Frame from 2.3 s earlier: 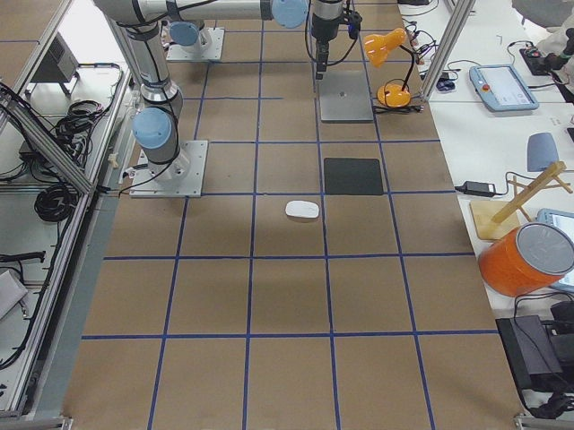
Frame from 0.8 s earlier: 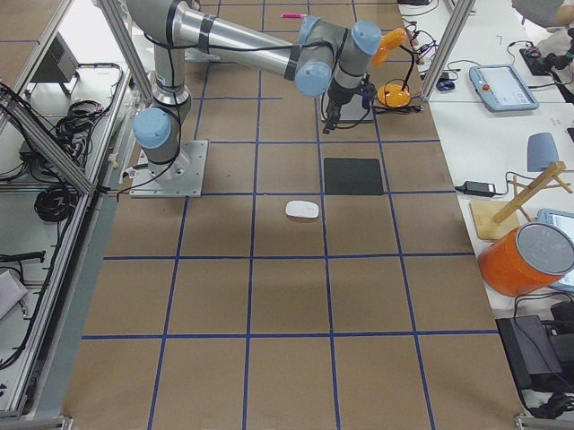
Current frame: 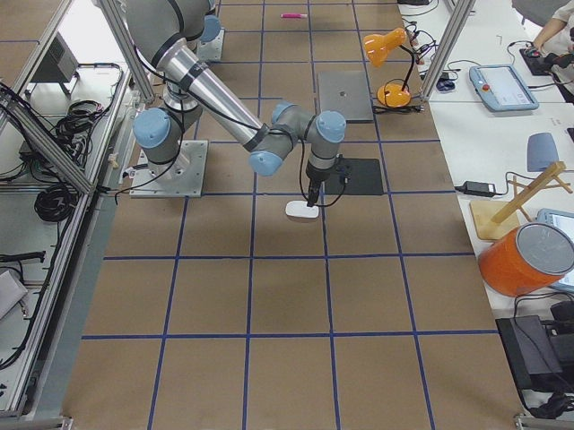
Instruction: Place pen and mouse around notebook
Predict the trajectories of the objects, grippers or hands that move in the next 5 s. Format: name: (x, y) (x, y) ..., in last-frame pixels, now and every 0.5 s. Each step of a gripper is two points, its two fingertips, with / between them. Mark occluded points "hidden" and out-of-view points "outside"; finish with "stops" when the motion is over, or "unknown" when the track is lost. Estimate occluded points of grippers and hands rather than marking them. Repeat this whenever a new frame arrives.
white computer mouse: (302, 210) (302, 210) (304, 210) (311, 204) (330, 185) (348, 166) (356, 163) (356, 166) stops
pink pen: (293, 15) (293, 15) (293, 15) (293, 15) (293, 15) (293, 15) (294, 15) (298, 11) (309, 4) (316, 1) hidden
robot's left gripper: outside outside/(299, 5) (297, 5)/(297, 13) (297, 10)/(297, 18) (296, 13)/(297, 19) (296, 14)/(297, 20) (296, 17)/(296, 19) (299, 11)/(300, 13) (314, 1)/(314, 3) (322, 6)/(322, 8) (322, 22)/(324, 24)
robot's right gripper: (313, 186)/(310, 206) (303, 197)/(302, 217) (304, 204)/(302, 223) (312, 203)/(311, 217) (339, 177)/(340, 190) (354, 155)/(354, 166) (359, 158)/(359, 169) (357, 163)/(357, 175) (358, 161)/(358, 178) (360, 138)/(361, 156) (332, 77)/(336, 94)

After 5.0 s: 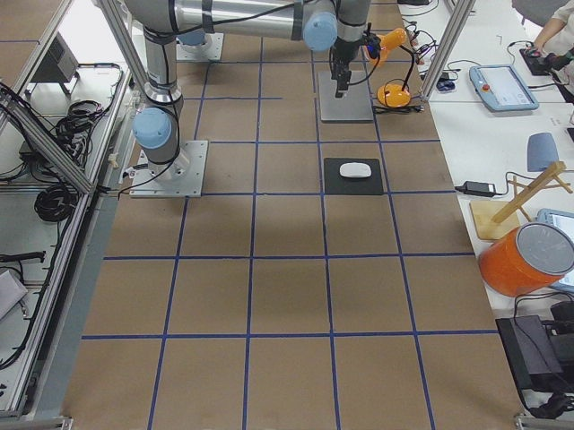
robot's left gripper: (322, 21)/(324, 22) (319, 38)/(322, 40) (314, 56)/(317, 58) (310, 76)/(314, 77) (300, 86)/(304, 87) (294, 92)/(298, 93) (293, 92)/(297, 93) (292, 93)/(297, 94) (292, 86)/(305, 90) (303, 61)/(320, 69) (313, 22)/(324, 32)
robot's right gripper: (335, 81)/(338, 98) (313, 57)/(316, 74) (311, 60)/(314, 77) stops

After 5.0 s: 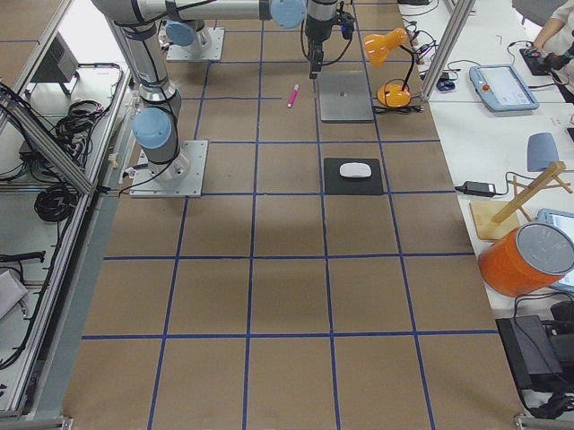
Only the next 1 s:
robot's left gripper: (313, 25)/(324, 36) outside/(315, 6) outside

